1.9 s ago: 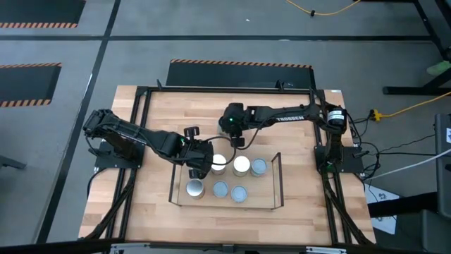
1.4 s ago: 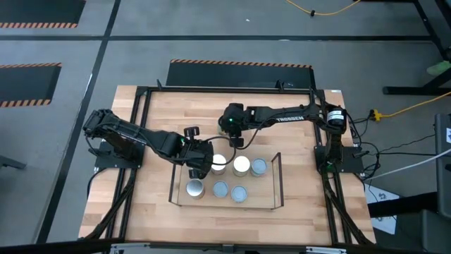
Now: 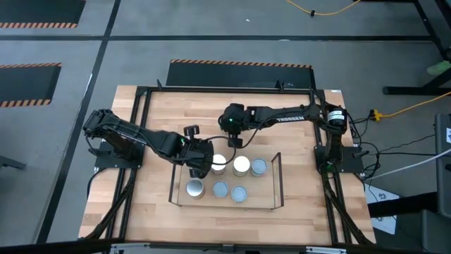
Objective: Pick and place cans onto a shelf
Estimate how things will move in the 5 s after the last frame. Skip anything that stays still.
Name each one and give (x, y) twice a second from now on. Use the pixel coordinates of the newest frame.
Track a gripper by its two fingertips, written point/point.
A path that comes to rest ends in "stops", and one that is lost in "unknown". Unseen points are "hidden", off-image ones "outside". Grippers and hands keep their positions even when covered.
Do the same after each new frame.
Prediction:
can with blue lid: (225, 131) hidden (238, 121) (245, 147) (252, 173) hidden hidden hidden hidden hidden (259, 193)
robot's left gripper: (205, 147)/(206, 151) (195, 134)/(196, 138) (182, 129)/(183, 134) (182, 140)/(181, 144) (171, 139)/(171, 143) (169, 142)/(168, 146) (171, 144)/(171, 148) (171, 144)/(171, 148) (171, 144)/(171, 148) (171, 145)/(170, 149) (172, 148)/(171, 153)
robot's right gripper: (226, 128)/(226, 128) (233, 125)/(233, 125) (236, 121)/(236, 120) (246, 147)/(246, 146) (254, 181)/(254, 180) (255, 197)/(255, 196) (256, 199)/(256, 198) (256, 199)/(256, 197) (256, 201)/(256, 196) (258, 203)/(258, 198) (267, 191)/(266, 186)

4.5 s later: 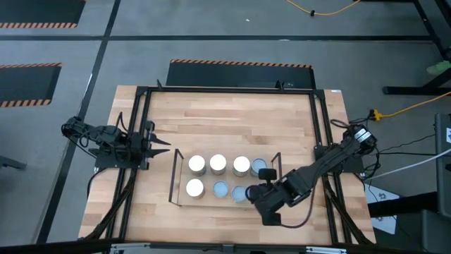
robot's left gripper: (171, 145)/(170, 149) (172, 148)/(171, 153) (175, 145)/(175, 149) (179, 137)/(179, 141) (179, 138)/(179, 142) stops
robot's right gripper: (258, 203)/(258, 198) (267, 191)/(266, 186) (279, 176)/(278, 170) (288, 169)/(286, 164) (297, 164)/(295, 159) (299, 162)/(297, 157) (291, 162)/(290, 157) (285, 147)/(285, 143) (283, 139)/(284, 135) (282, 145)/(282, 141) (282, 145)/(282, 141)

